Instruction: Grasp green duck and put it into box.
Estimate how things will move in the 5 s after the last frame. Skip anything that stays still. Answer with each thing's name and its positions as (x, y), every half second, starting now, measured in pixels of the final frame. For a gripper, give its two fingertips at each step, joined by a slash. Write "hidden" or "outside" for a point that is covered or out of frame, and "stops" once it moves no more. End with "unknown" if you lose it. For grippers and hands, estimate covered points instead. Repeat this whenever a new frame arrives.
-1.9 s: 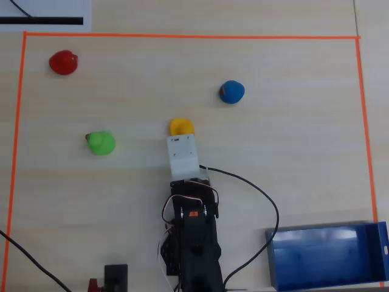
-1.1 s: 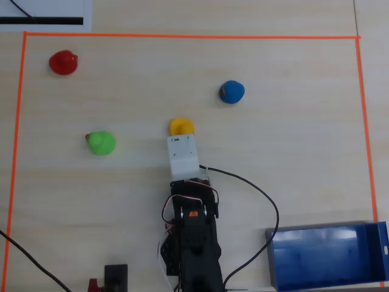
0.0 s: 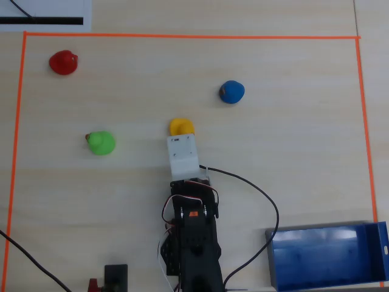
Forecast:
gripper: (190, 181)/(186, 182) (190, 181)/(186, 182) (182, 173)/(182, 173) (151, 149)/(139, 154) (120, 149)/(96, 167) (101, 126)/(76, 144) (107, 130)/(83, 146) (112, 136)/(89, 152) (113, 132)/(97, 142) (112, 121)/(106, 125) (173, 87)/(165, 88)

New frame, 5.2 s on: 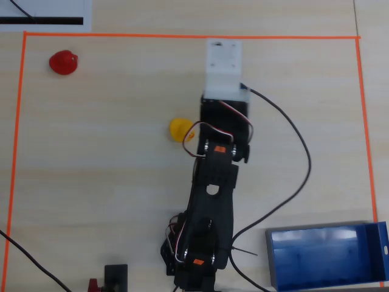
green rubber duck: hidden (344, 156) hidden (367, 265) hidden hidden (337, 243) stops
gripper: (228, 87)/(220, 86) (360, 142)/(354, 136) outside outside (369, 262)/(366, 255) (353, 259)/(349, 249) (354, 258)/(344, 235) (371, 202)/(368, 196) (251, 125)/(251, 125) (207, 167)/(207, 167) (192, 176)/(192, 176)

